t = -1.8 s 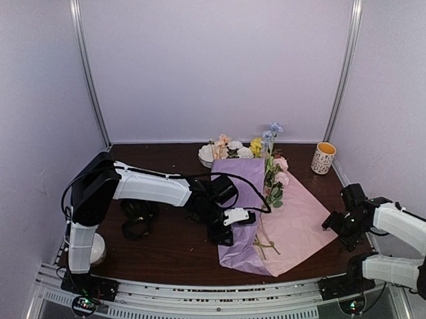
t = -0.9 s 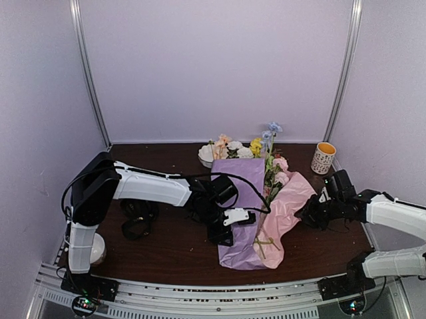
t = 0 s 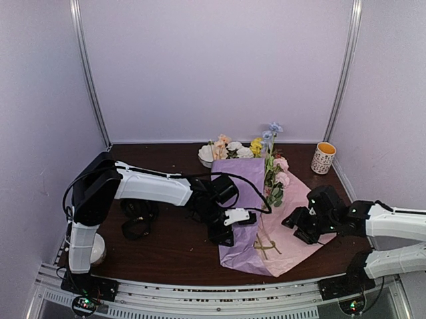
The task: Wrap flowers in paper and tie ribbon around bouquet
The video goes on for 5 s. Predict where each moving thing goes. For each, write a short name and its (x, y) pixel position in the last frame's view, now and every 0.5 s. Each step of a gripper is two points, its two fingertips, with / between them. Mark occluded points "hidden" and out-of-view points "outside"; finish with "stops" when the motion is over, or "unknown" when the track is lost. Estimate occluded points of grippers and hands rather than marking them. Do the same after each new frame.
purple and pink wrapping paper: (269, 218) (270, 218) (269, 217) (267, 217) (269, 218) (270, 218) (268, 218) (258, 215) (249, 210) stops
robot's right gripper: (283, 223)/(294, 233) (333, 207)/(348, 227) (326, 212)/(341, 227) (298, 203)/(310, 215) (312, 207)/(321, 215) (327, 215)/(345, 229) (314, 207)/(322, 217) (305, 198)/(305, 198) (251, 162)/(251, 162) (227, 176)/(227, 176) (231, 188)/(231, 188)

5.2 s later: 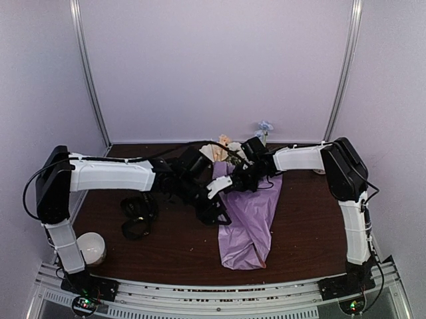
robot's left gripper: (225, 211)/(230, 223) (223, 197)/(236, 202) (227, 202)/(232, 203) (222, 203)/(222, 203) (224, 203)/(224, 203) (224, 203)/(224, 203) (223, 203)/(223, 203) (223, 204)/(223, 204) (221, 203)/(221, 203) (221, 203)/(221, 203) (220, 194)/(220, 194)
robot's right gripper: (232, 188)/(232, 188) (232, 188)/(232, 188) (232, 188)/(232, 188) (236, 177)/(246, 181) (241, 243)/(270, 240) (229, 259)/(259, 253) (256, 266)/(270, 262) (262, 267)/(262, 267) (251, 276)/(262, 265) (241, 243)/(248, 239) (238, 250)/(247, 246)

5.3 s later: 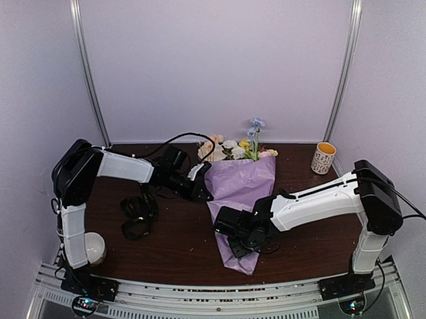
purple and pink wrapping paper: (240, 208) (239, 208) (239, 208) (239, 208) (239, 208) (239, 207) (238, 205) (236, 202) stops
robot's left gripper: (212, 199)/(212, 199) (210, 206)/(210, 206) (208, 204)/(212, 203) (203, 191)/(210, 190) (209, 195)/(209, 195) (209, 194)/(209, 194) (215, 171)/(215, 171) (207, 185)/(207, 185) stops
robot's right gripper: (237, 250)/(247, 246) (230, 242)/(243, 237) (223, 240)/(234, 237) (223, 241)/(233, 238) (224, 241)/(234, 238) (222, 249)/(233, 243) (229, 256)/(242, 248) (231, 252)/(245, 243) (212, 252)/(220, 244) (222, 257)/(228, 249) (223, 254)/(228, 247)

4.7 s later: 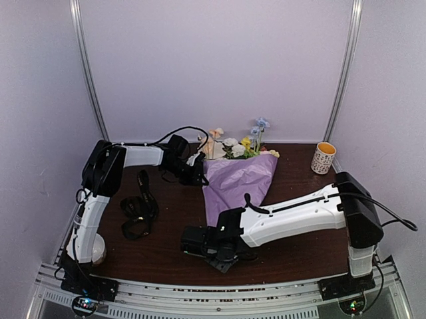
robot's right gripper: (222, 257)/(228, 249) (223, 254)/(228, 248) (221, 251)/(221, 251) (205, 254)/(205, 254) (198, 265)/(204, 259) (212, 253)/(215, 251) (218, 276)/(219, 274) (237, 255)/(251, 251) (240, 215)/(259, 225) (236, 212)/(245, 218) (241, 215)/(241, 215)

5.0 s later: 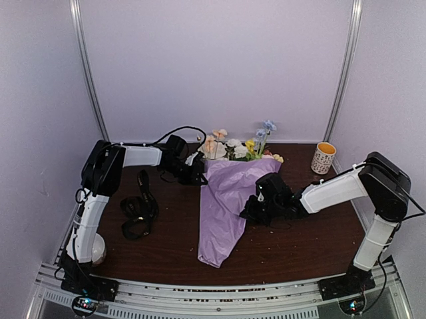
black ribbon: (139, 211) (139, 211) (139, 211) (139, 211) (139, 211) (137, 210) (110, 126) (123, 154) (172, 215) (177, 219) (177, 219)
robot's left gripper: (206, 184)/(206, 184) (200, 175)/(207, 174) (151, 183)/(163, 186) (119, 194)/(130, 195) (114, 200)/(125, 205) (124, 203)/(124, 203) (90, 68)/(90, 68) (136, 98)/(136, 98) (206, 203)/(204, 220) (149, 173)/(163, 176) (152, 186)/(165, 187)

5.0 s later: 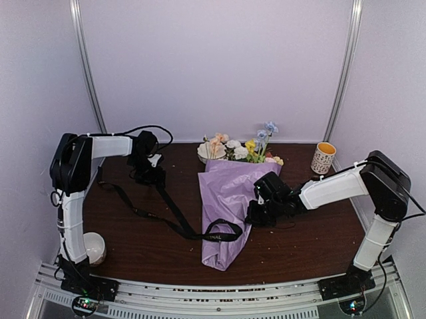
black ribbon: (177, 219) (178, 219) (174, 202) (180, 225) (188, 243) (191, 251) stops
robot's left gripper: (151, 185)/(165, 187) (164, 186)/(164, 186) (190, 132)/(190, 132) (174, 150)/(174, 150) (257, 260)/(257, 260) (278, 241)/(269, 271) (200, 179)/(211, 183) (194, 202)/(208, 202) (206, 204)/(210, 203) stops
robot's right gripper: (246, 221)/(247, 221) (247, 221)/(247, 221) (246, 218)/(246, 218) (243, 211)/(243, 211) (242, 211)/(242, 211) (243, 210)/(244, 210) (243, 210)/(243, 211) (242, 210)/(243, 210) (242, 210)/(242, 210) (243, 205)/(257, 207) (266, 250)/(286, 245)

